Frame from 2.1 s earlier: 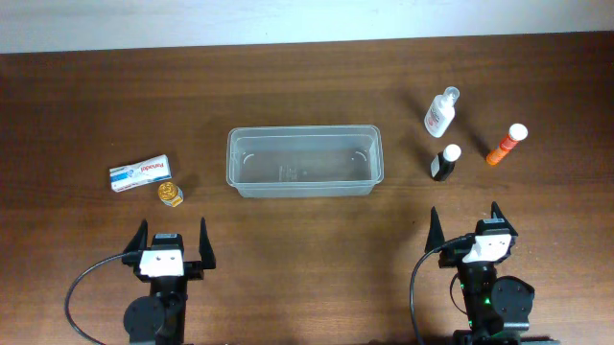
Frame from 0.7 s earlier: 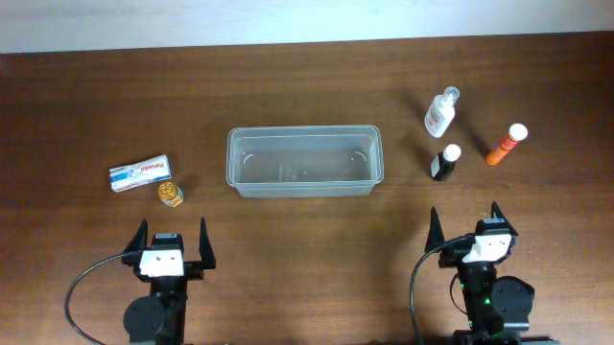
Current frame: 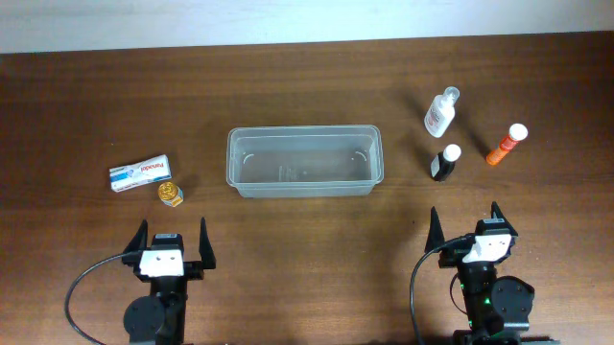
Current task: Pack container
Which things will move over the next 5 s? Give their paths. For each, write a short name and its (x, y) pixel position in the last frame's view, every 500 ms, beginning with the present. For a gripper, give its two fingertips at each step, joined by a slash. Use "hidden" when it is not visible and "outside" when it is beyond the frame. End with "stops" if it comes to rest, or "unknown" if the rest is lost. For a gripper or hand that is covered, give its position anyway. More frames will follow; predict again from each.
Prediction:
robot's right gripper: (435, 209)/(486, 206) (432, 211)/(482, 205) (456, 159)/(516, 150) (438, 112)/(489, 111) (435, 81)/(484, 83) (422, 72)/(465, 74) (430, 78)/(474, 80) (423, 102)/(462, 104) (422, 113)/(456, 115) (430, 110)/(446, 111) (433, 113)/(442, 114)

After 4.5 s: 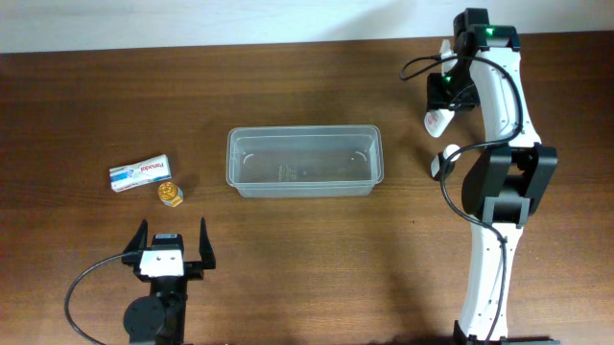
white bottle with clear cap: (441, 113) (445, 111) (443, 104) (425, 79) (400, 96) (373, 123) (360, 137) (355, 143) (353, 145) (352, 147) (350, 149)
robot's right gripper: (430, 110)/(446, 111) (433, 113)/(442, 114) (442, 96)/(452, 96) (417, 69)/(427, 70) (368, 71)/(378, 70) (352, 126)/(363, 124) (354, 127)/(365, 125) (346, 139)/(357, 137) (343, 142)/(353, 142) (341, 145)/(351, 145) (343, 148)/(353, 148)

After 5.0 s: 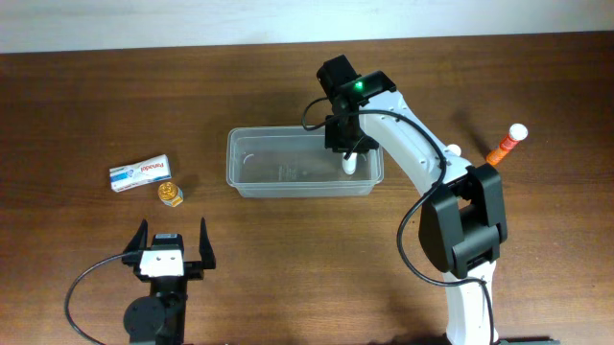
robot's right gripper: (343, 148)/(353, 148) (343, 146)/(359, 147) (340, 130)/(373, 131) (359, 106)/(403, 108) (425, 109)/(467, 119) (433, 136)/(474, 145) (426, 153)/(460, 161) (433, 158)/(448, 161) (432, 156)/(447, 157) (432, 164)/(442, 164) (438, 149)/(448, 150)

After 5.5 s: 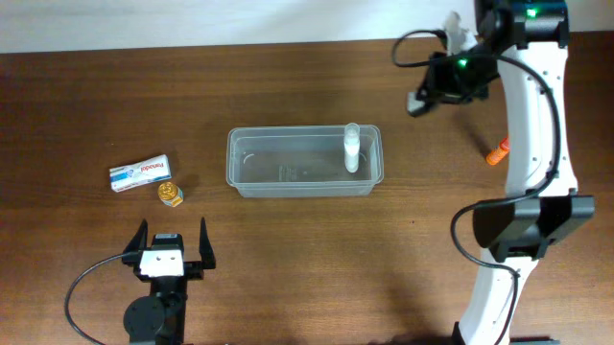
small dark bottle with white cap: (425, 100) (342, 102) (323, 121) (326, 136) (328, 141) (331, 145) (337, 150) (336, 157) (337, 165) stops
robot's right gripper: (414, 96)/(424, 98) (322, 104)/(332, 101) (316, 124)/(326, 122) (321, 138)/(331, 136) (321, 143)/(331, 141) (326, 148)/(336, 146) (331, 148)/(341, 147) (330, 147)/(343, 146) stops

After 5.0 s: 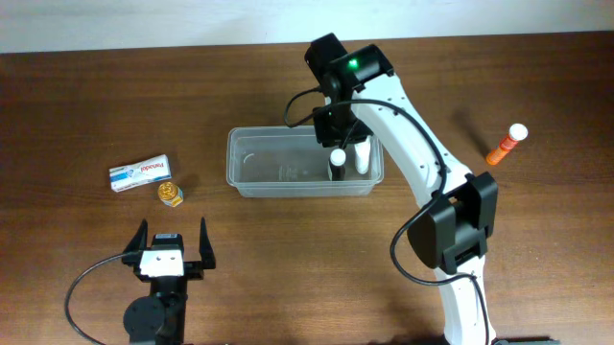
robot's right gripper: (329, 145)/(345, 142) (320, 163)/(320, 163) (321, 175)/(321, 175) (329, 175)/(329, 175) (333, 167)/(333, 167) (333, 155)/(334, 155) (326, 148)/(338, 144) (324, 115)/(360, 104) (449, 87)/(496, 98) (504, 128)/(546, 150) (506, 119)/(547, 138)

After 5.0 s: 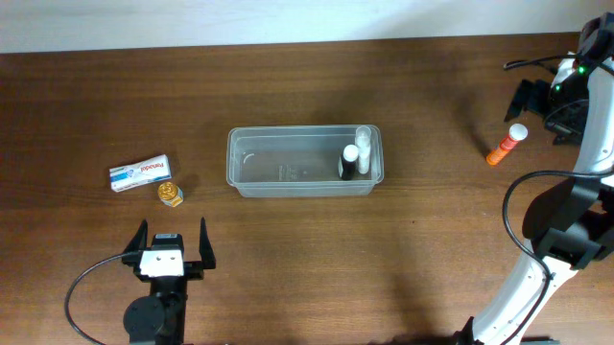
orange tube with white cap: (507, 145) (507, 145) (507, 145) (503, 146) (488, 132) (455, 99) (411, 143) (378, 159) (373, 157) (370, 164) (370, 166)
robot's right gripper: (506, 119)/(547, 138) (495, 129)/(526, 143) (500, 140)/(509, 144) (500, 144)/(506, 147) (484, 124)/(490, 126) (452, 94)/(460, 95) (407, 140)/(414, 139) (376, 153)/(383, 151) (371, 152)/(379, 150) (365, 160)/(375, 158) (365, 162)/(375, 160)

